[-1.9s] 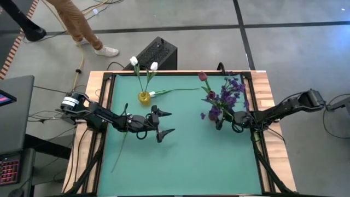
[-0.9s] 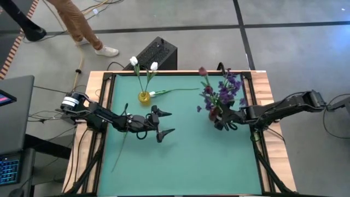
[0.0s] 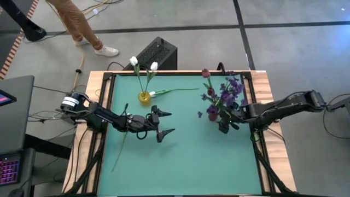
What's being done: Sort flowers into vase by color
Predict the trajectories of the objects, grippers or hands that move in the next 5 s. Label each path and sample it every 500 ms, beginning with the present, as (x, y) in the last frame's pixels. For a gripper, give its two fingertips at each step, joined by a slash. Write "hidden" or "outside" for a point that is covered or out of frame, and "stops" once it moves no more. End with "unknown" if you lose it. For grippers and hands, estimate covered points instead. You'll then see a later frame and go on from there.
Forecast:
white tulip: (168, 91) (168, 91) (168, 91) (168, 91) (168, 91) (168, 91) (168, 92) (169, 96) (171, 102) (157, 112) (141, 120)
robot's left gripper: (172, 115)/(175, 129) (172, 116)/(175, 130) (170, 118)/(173, 132) (177, 106)/(180, 120) (177, 92)/(179, 104) (175, 86)/(178, 97) (173, 91)/(175, 99) (171, 94)/(172, 96) (175, 102)/(175, 102) (164, 113)/(164, 113) (150, 120)/(150, 120)
robot's right gripper: (216, 122)/(221, 111) (222, 128)/(228, 119) (227, 145)/(232, 138) (222, 154)/(224, 146) (221, 153)/(223, 144) stops

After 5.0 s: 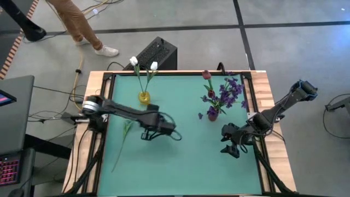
white tulip: (141, 120) (142, 119) (147, 120) (153, 122) (159, 124) (161, 125) (159, 125) (158, 113) (159, 115) stops
robot's left gripper: (150, 120)/(150, 120) (146, 121)/(146, 121) (160, 123)/(160, 123) (167, 135)/(167, 135) (167, 131)/(167, 131) (166, 130)/(166, 130) (166, 129)/(164, 129) (162, 137)/(159, 145) (159, 141)/(157, 149) (162, 125)/(162, 134) (169, 127)/(168, 138)
robot's right gripper: (221, 152)/(222, 142) (224, 159)/(228, 152) (204, 164)/(204, 154) (181, 159)/(181, 149) (169, 154)/(171, 144) (169, 147)/(170, 144) (169, 146)/(169, 146) (167, 134)/(167, 134) stops

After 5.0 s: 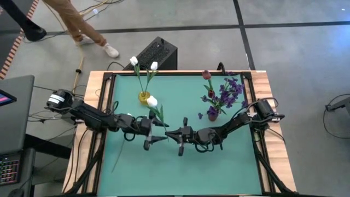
white tulip: (160, 115) (160, 117) (150, 104) (141, 91) (134, 81) (137, 80) (137, 81) (139, 81) (140, 80) (144, 81) (151, 85)
robot's left gripper: (169, 127)/(168, 138) (169, 129)/(168, 134) (168, 132)/(168, 132) (155, 105)/(155, 105) (142, 87)/(142, 87) (144, 87)/(144, 87) (143, 86)/(143, 86) (145, 87)/(145, 87) (145, 88)/(145, 88) (144, 90)/(147, 93) (140, 88)/(143, 92)
robot's right gripper: (166, 133)/(166, 133) (166, 133)/(166, 133) (165, 135)/(166, 131) (165, 140)/(167, 130) stops

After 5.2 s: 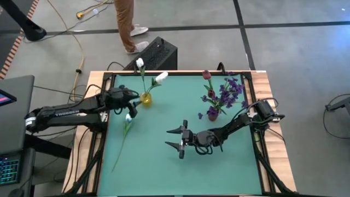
white tulip: (124, 137) (124, 137) (124, 137) (124, 137) (124, 137) (131, 138) (149, 138) (156, 122) (150, 101) (141, 83) (142, 82)
robot's left gripper: (140, 97)/(142, 101) (133, 121)/(135, 125) (127, 134)/(129, 137) (122, 138)/(125, 140) (123, 139)/(125, 142) (126, 141)/(126, 142) (146, 142)/(146, 142) (160, 123)/(160, 123) (153, 95)/(153, 95) (142, 83)/(142, 83) (140, 80)/(140, 80)

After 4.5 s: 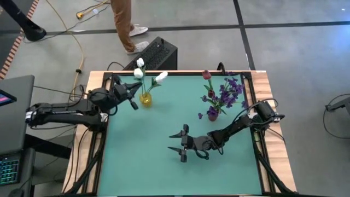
white tulip: (141, 83) (142, 82) (143, 81) (142, 79) (142, 79) (140, 81) (140, 81) (139, 79) (139, 77) stops
robot's left gripper: (142, 83)/(142, 83) (140, 80)/(140, 80) (143, 81)/(143, 81) (143, 79)/(143, 79) (143, 80)/(143, 80) (142, 84)/(142, 84) (141, 85)/(141, 85) (140, 87)/(144, 91) (139, 96)/(141, 101) (149, 113)/(149, 120) (153, 126)/(152, 133)
robot's right gripper: (168, 147)/(169, 137) (168, 146)/(169, 136) (168, 146)/(169, 136) (168, 146)/(169, 136) (168, 146)/(170, 136) (168, 146)/(170, 136) (168, 146)/(170, 136) (168, 146)/(170, 136) (168, 145)/(169, 135) (170, 145)/(171, 135) (190, 145)/(190, 136)

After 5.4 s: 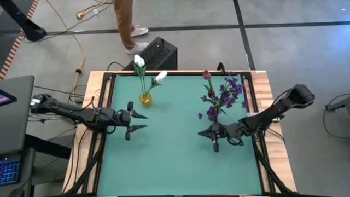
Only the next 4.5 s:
robot's left gripper: (148, 119)/(147, 126) (140, 115)/(140, 121) stops
robot's right gripper: (198, 134)/(198, 134) (205, 126)/(205, 126) (209, 125)/(209, 124) (212, 124)/(212, 123) (217, 119)/(217, 119) stops

